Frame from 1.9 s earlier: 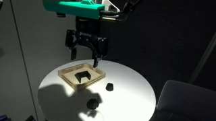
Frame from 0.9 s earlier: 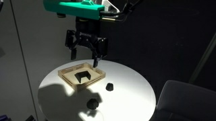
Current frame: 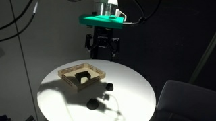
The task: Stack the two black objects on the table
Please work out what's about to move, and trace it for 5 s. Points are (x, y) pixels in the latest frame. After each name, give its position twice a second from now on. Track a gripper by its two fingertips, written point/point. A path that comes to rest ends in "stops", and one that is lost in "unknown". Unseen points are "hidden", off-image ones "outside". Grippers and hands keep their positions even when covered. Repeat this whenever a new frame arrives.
gripper: (110, 61)/(92, 58) (119, 65)/(103, 62) (118, 65)/(102, 63) (115, 63)/(100, 61) (115, 62)/(102, 61) (119, 69)/(107, 68) (120, 75)/(108, 75) (118, 80)/(107, 79) (117, 84)/(106, 83) (116, 86)/(105, 86) (113, 88)/(104, 87)

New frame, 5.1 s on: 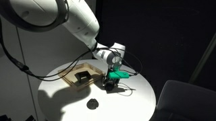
small black tapered plastic piece: (110, 87) (110, 83) (111, 79) (108, 76) (101, 73) (95, 71) (91, 72) (91, 79) (93, 84) (94, 90) (94, 95)
gripper: (113, 88)/(104, 88) (113, 88)/(105, 88) (115, 82)/(107, 82) (112, 77)/(105, 78) (105, 74)/(97, 75) (100, 71)/(91, 72) (96, 73)/(87, 74) (97, 81)/(86, 82) (98, 85)/(88, 84) (100, 93)/(89, 92) (99, 98)/(88, 97)

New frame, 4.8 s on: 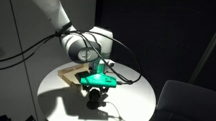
small black tapered plastic piece: (94, 94) (94, 95) (93, 96) (92, 98) stops
gripper: (100, 97)/(89, 95) (99, 98)/(88, 97) (98, 98)/(88, 97) (97, 100)/(87, 99) (97, 101)/(87, 100) (98, 101)/(88, 100) (101, 100)/(87, 99) (102, 99)/(87, 97) (104, 88)/(90, 87) (106, 75)/(93, 73) (104, 71)/(91, 67)

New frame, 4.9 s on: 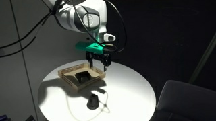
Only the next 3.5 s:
gripper: (105, 71)/(92, 67) (95, 72)/(83, 67) (88, 67)/(76, 63) (85, 65)/(73, 60) (87, 65)/(76, 60) (85, 64)/(76, 59) (85, 63)/(75, 59) (83, 62)/(73, 59)

